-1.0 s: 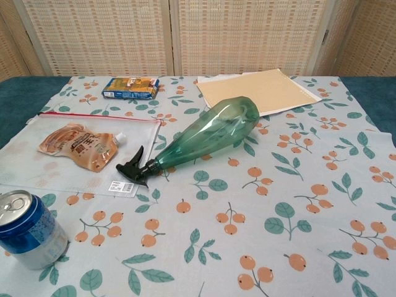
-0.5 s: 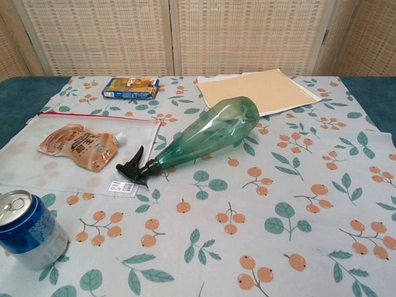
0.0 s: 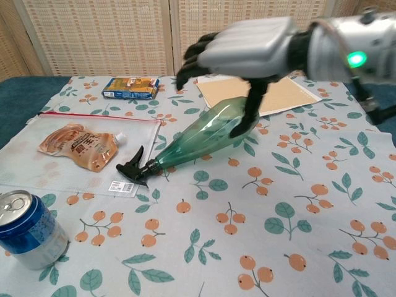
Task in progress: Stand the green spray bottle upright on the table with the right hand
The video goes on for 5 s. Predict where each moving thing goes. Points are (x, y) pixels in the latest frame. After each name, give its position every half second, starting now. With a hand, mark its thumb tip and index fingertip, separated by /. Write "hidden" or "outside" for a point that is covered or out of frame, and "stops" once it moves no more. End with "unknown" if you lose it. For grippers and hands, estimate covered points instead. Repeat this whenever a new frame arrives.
green spray bottle: (198, 137) (198, 137) (198, 137) (200, 138) (195, 140) (182, 110) (208, 85) (232, 83) (240, 108) (242, 115) (243, 117)
five-fingered robot hand: (231, 135)/(179, 88) (189, 177)/(142, 147) (195, 172)/(160, 145) (195, 168)/(174, 145) (185, 169)/(171, 146) (168, 130)/(162, 99) (186, 76)/(199, 46) (214, 59)/(235, 31) (228, 90)/(243, 64) (230, 100)/(245, 75) (233, 104)/(248, 78)

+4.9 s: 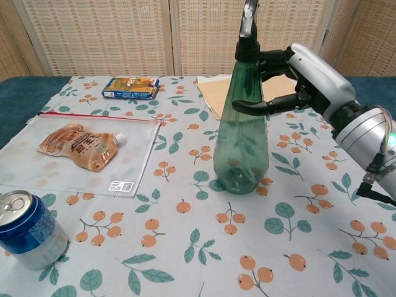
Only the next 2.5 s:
five-fingered robot hand: (233, 104)/(248, 78) (235, 106)/(250, 80) (239, 108)/(253, 80) (244, 113)/(247, 75) (246, 134)/(241, 66) (277, 147)/(259, 80)

